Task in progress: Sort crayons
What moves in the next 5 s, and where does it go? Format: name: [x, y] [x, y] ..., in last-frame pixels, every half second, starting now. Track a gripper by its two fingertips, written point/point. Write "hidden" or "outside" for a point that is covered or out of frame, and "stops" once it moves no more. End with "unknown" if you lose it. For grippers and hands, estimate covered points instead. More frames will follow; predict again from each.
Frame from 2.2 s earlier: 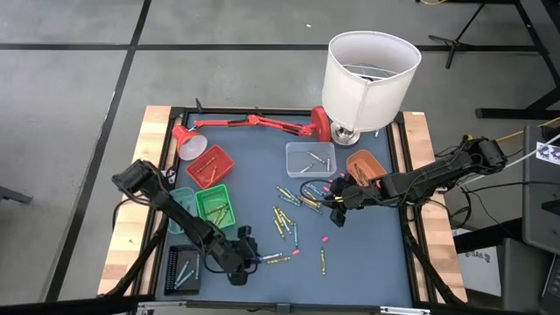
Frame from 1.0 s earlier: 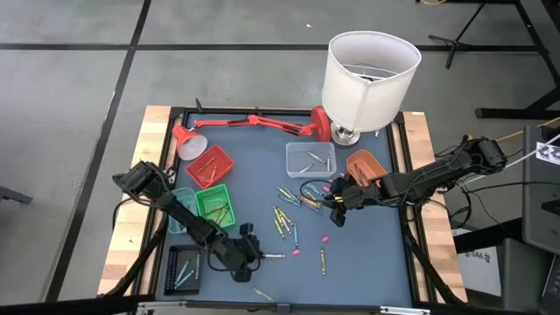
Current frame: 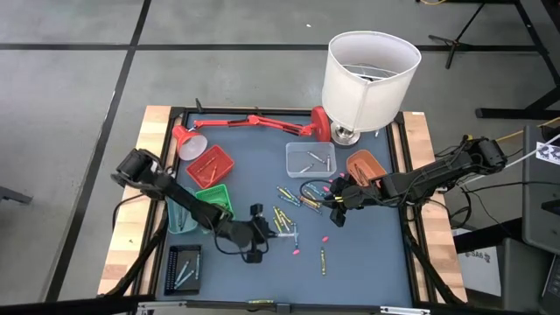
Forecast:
gray crayon: [286, 234] [296, 189] [300, 158] [300, 165] stops
robot's left gripper: [277, 235]/[277, 235] [290, 193]/[290, 194] [295, 155]/[295, 156] [294, 153]/[296, 157] [299, 200]/[298, 205] [278, 260]/[276, 265] [268, 278]/[267, 284] [268, 301]/[267, 307] [253, 304]/[252, 310] [255, 298]/[255, 304] [253, 299]/[253, 305]

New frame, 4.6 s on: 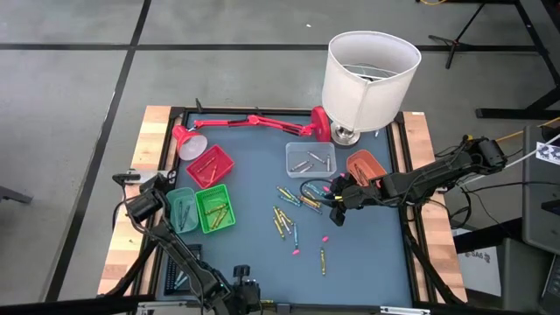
yellow crayon: [261, 301] [261, 301] [262, 300] [265, 294] hidden hidden hidden hidden [213, 200] hidden hidden
robot's left gripper: [255, 298]/[255, 304] [253, 299]/[252, 305] [254, 291]/[254, 297] [255, 290]/[255, 290] [257, 273]/[257, 273] [237, 230]/[237, 231] [214, 208]/[214, 209] [206, 203]/[207, 203] [207, 202]/[208, 206] [212, 197]/[213, 202] [220, 184]/[222, 188]

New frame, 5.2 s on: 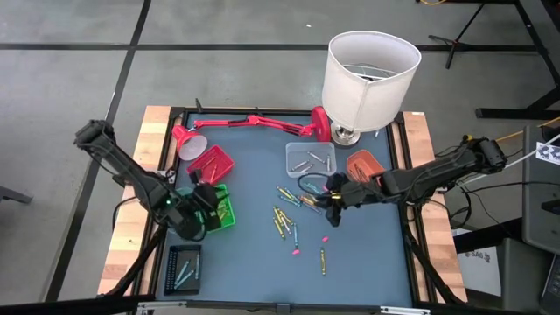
yellow crayon: [323, 261] [323, 261] [323, 261] [323, 261] hidden hidden hidden hidden hidden hidden [233, 214]
robot's left gripper: [229, 190]/[230, 195] [254, 204]/[254, 209] [258, 197]/[258, 201] [256, 204]/[255, 209] [254, 211]/[253, 216] [253, 212]/[252, 217] [253, 212]/[252, 217] [253, 212]/[252, 217] [254, 212]/[252, 216] [252, 212]/[251, 216] [236, 199]/[235, 204]
robot's right gripper: [315, 204]/[316, 199] [312, 212]/[314, 208] [316, 228]/[318, 225] [324, 258]/[328, 256] [321, 261]/[326, 258] [320, 259]/[325, 257] [321, 262]/[326, 260] [322, 259]/[324, 258] [306, 248]/[307, 248] [282, 227]/[282, 226] [245, 216]/[246, 215]

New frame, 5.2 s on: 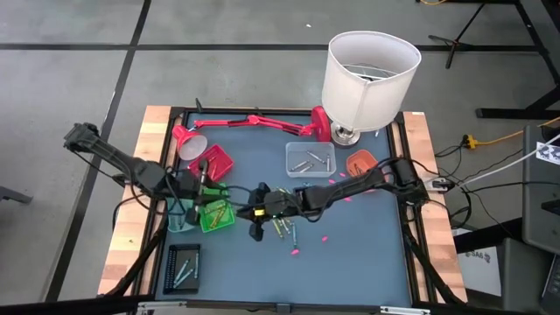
yellow crayon: [233, 214] [226, 213] [221, 212] [221, 212] [220, 212] [216, 213] stops
robot's left gripper: [231, 192]/[230, 196] [228, 186]/[228, 191] [229, 186]/[228, 191] [229, 186]/[228, 191] [229, 186]/[228, 191] [229, 186]/[228, 191] [229, 187]/[228, 192] [233, 187]/[233, 192] [255, 187]/[255, 192] [282, 195]/[281, 199] [289, 215]/[287, 218]
robot's right gripper: [238, 214]/[238, 213] [229, 213]/[229, 212] [226, 207]/[226, 206] [227, 202]/[227, 202] [220, 208]/[220, 207] [216, 208]/[216, 207] [219, 210]/[221, 204] [255, 192]/[257, 185] [297, 183]/[300, 176] [322, 180]/[325, 174] [324, 183]/[327, 177]

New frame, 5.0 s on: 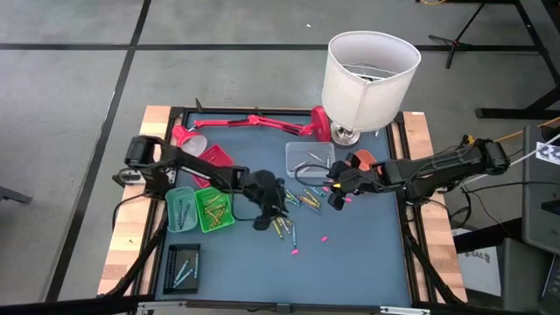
yellow crayon: [277, 228] [277, 228] [277, 228] [277, 228] [278, 227] [270, 224] [248, 220] [227, 216] [218, 214] [218, 213] hidden
robot's left gripper: [289, 215]/[287, 218] [280, 224]/[278, 228] [276, 226]/[274, 229] [272, 227]/[271, 229] [272, 228]/[271, 228] [271, 227]/[271, 228] [253, 219]/[253, 220] [221, 210]/[221, 210] [212, 200]/[212, 202] [215, 199]/[215, 204] [219, 200]/[218, 206]
robot's right gripper: [324, 183]/[327, 177] [324, 184]/[326, 178] [324, 184]/[326, 178] [324, 184]/[326, 178] [324, 184]/[326, 178] [324, 184]/[326, 178] [324, 185]/[326, 178] [323, 184]/[326, 179] [313, 195]/[316, 190] [311, 210]/[313, 204] [313, 214]/[316, 208]

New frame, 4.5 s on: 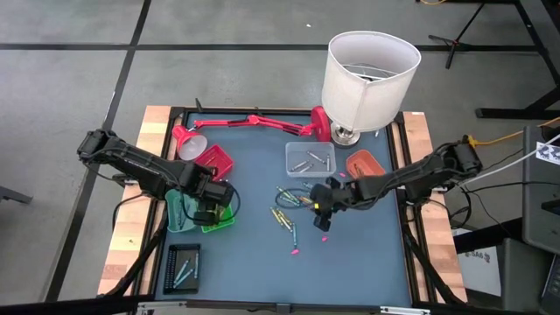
blue crayon: [290, 200] [290, 200] [290, 200] [290, 199] [291, 199] [289, 199] [281, 204] stops
robot's left gripper: [215, 199]/[215, 204] [219, 200]/[218, 206] [224, 201]/[224, 207] [247, 206]/[247, 212] [253, 206]/[252, 212] [254, 206]/[253, 212] [259, 207]/[258, 213] [269, 206]/[268, 212] [275, 202]/[274, 208] [275, 204]/[275, 204] [270, 203]/[270, 204]
robot's right gripper: [311, 210]/[313, 204] [313, 214]/[316, 208] [316, 215]/[318, 210] [317, 214]/[317, 213] [315, 216]/[315, 215] [310, 217]/[310, 216] [289, 211]/[290, 210] [281, 208]/[282, 207] stops

